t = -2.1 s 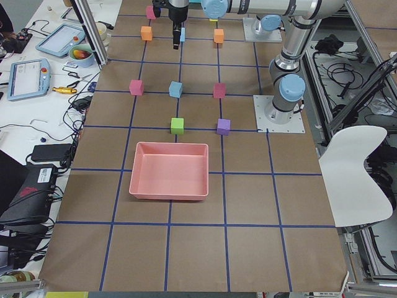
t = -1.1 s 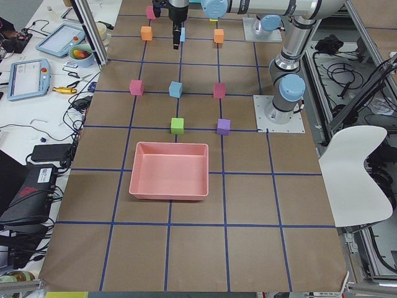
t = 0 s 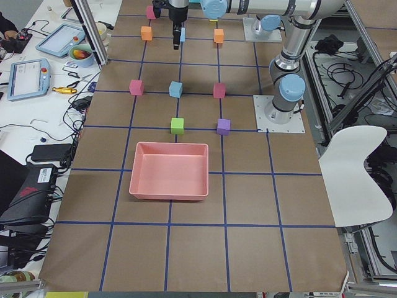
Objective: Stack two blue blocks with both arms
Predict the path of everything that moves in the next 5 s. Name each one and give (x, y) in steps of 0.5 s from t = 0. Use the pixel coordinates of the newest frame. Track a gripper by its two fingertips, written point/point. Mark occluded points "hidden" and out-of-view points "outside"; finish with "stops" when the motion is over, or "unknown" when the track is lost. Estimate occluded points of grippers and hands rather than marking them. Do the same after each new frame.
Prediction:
light blue block: (176, 89) (176, 89) (176, 89) (176, 89) (175, 89) (175, 89) (175, 89) (173, 88) (171, 87) (173, 82) (176, 78)
light blue block: (180, 34) hidden hidden (180, 34) (183, 35) (188, 37) (193, 39) hidden hidden hidden (208, 60)
left gripper: (176, 49)/(176, 42) (175, 65)/(175, 58) (175, 79)/(175, 71) (173, 88)/(174, 80) (173, 92)/(174, 84) (173, 93)/(174, 85) (173, 93)/(174, 86) (172, 92)/(173, 86) (170, 91)/(170, 84) (172, 87)/(173, 80) (175, 82)/(176, 75)
right gripper: outside outside (178, 31)/(178, 25) (179, 34)/(179, 28) (182, 36)/(182, 31) (187, 38)/(187, 33) (192, 40)/(192, 35) (198, 45)/(199, 39) (206, 51)/(206, 46) (208, 57)/(208, 51) (208, 62)/(208, 56)

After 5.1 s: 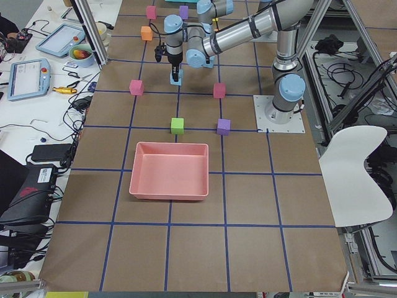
light blue block: (176, 77) (188, 67) (199, 57) (206, 52) stops
left gripper: (176, 81)/(176, 74) (187, 71)/(188, 64) (199, 61)/(199, 54) (206, 55)/(206, 49) (207, 55)/(207, 49) (209, 55)/(209, 49) (209, 56)/(209, 49) (209, 56)/(209, 49) (202, 51)/(203, 44) (190, 47)/(191, 40) (179, 46)/(179, 39)
right gripper: (208, 63)/(208, 57) (202, 50)/(202, 44) (195, 37)/(195, 31) (191, 30)/(191, 24) outside outside outside outside outside outside outside

